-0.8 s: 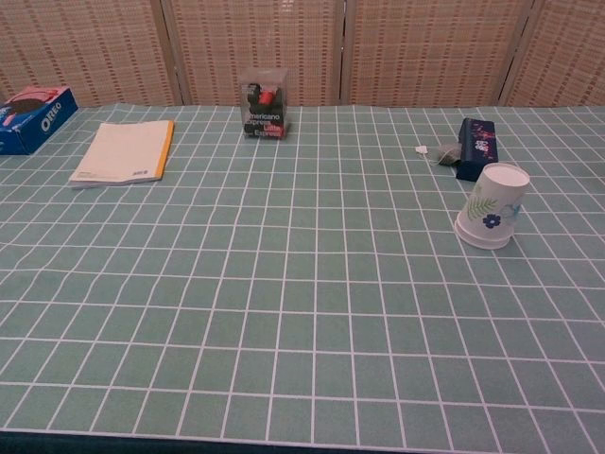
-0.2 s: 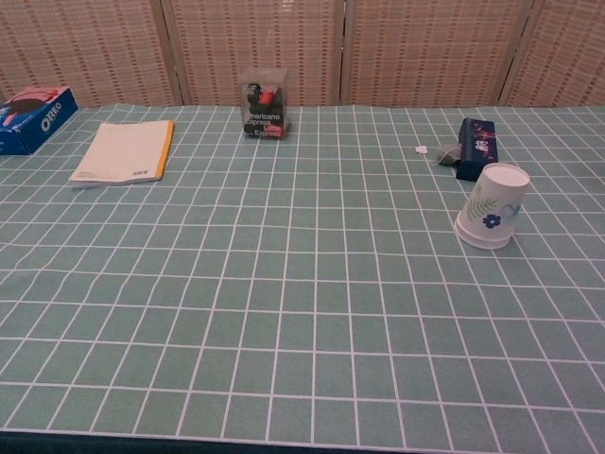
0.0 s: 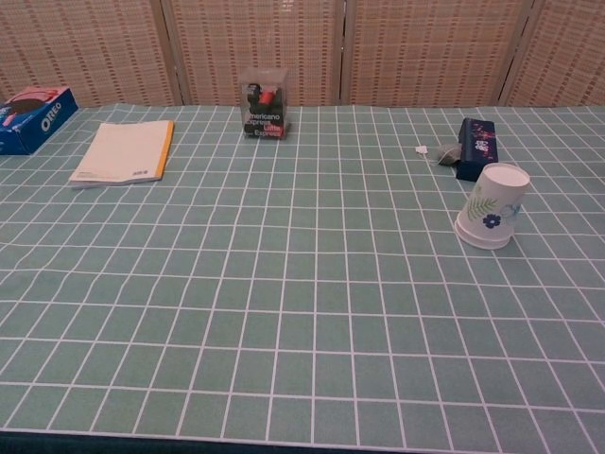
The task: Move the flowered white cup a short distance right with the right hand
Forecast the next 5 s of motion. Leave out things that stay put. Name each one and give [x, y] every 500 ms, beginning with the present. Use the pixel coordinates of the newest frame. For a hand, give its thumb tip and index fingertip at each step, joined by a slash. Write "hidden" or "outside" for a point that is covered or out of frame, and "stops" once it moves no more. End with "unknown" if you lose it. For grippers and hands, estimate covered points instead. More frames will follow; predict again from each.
white paper cup with blue flowers: [493, 203] [493, 203] [493, 203] [493, 203] [493, 203] [493, 203] [493, 204] [490, 196] [492, 178] [502, 147] [546, 122]
white paper cup with green leaves: [492, 208] [492, 208] [492, 208] [492, 208] [492, 208] [492, 208] [492, 208] [488, 202] [479, 202] [475, 205] [475, 205]
right robot hand: outside [600, 162]/[543, 83] [584, 176]/[523, 114] [565, 189]/[509, 131] [549, 196]/[497, 140] [536, 200]/[487, 152] [525, 194]/[488, 163] [517, 185]/[486, 160] [519, 167]/[488, 142] [534, 136]/[499, 109] [586, 108]/[548, 79]

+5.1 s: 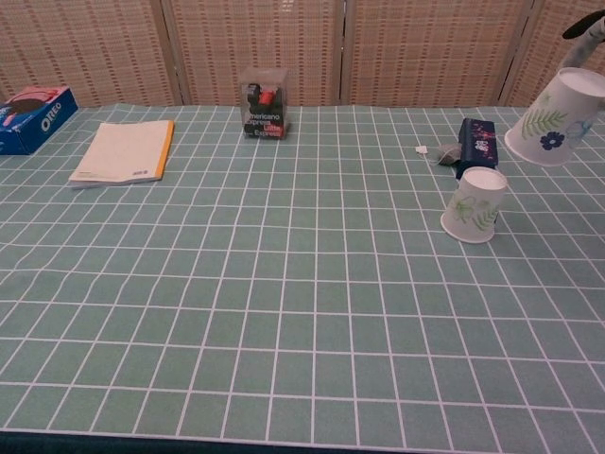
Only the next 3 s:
white paper cup with blue flowers: [557, 117] [582, 147] [567, 181] [551, 202] [545, 206] stops
right robot hand: [597, 103]/[560, 74] [603, 134]/[586, 106] [596, 169]/[569, 144] [579, 189]/[551, 166] [576, 190]/[538, 148] [582, 186]/[531, 125] outside

